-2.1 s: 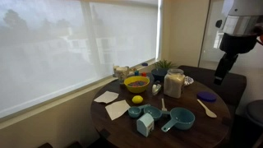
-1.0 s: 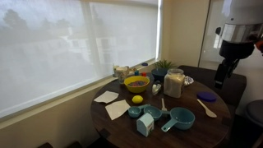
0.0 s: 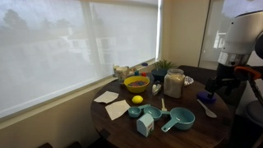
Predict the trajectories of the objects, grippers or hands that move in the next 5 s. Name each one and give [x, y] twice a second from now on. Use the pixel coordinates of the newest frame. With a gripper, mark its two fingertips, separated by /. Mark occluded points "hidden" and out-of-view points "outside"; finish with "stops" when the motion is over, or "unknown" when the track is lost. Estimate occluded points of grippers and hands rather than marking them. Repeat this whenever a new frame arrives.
wooden spoon: [208, 110] [208, 110] [208, 110] [208, 110] [208, 110] [209, 110] [207, 96] [206, 89] [200, 81] [195, 74] [192, 71]
gripper: [226, 95]/[210, 98] [219, 98]/[203, 100] [215, 102]/[200, 104] [213, 105]/[201, 108] [208, 107]/[204, 108] [207, 108]/[205, 109] [203, 93]/[201, 93] [202, 87]/[200, 88] [199, 81]/[197, 81] [193, 73]/[191, 74] [192, 72]/[190, 72]

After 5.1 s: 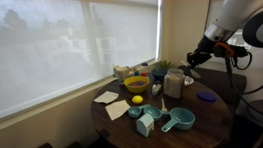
wooden spoon: [191, 70] [184, 66] [177, 63] [174, 64] [173, 67] [172, 70] [172, 71] stops
gripper: [190, 69]/[188, 69] [182, 62]/[180, 62] [176, 62]/[175, 62] [174, 64]/[173, 64] [172, 66]/[171, 66] [173, 69]/[171, 69] [173, 70]/[171, 70] [174, 72]/[170, 71] [174, 66]/[164, 64] [176, 59]/[164, 55] [189, 52]/[174, 48]

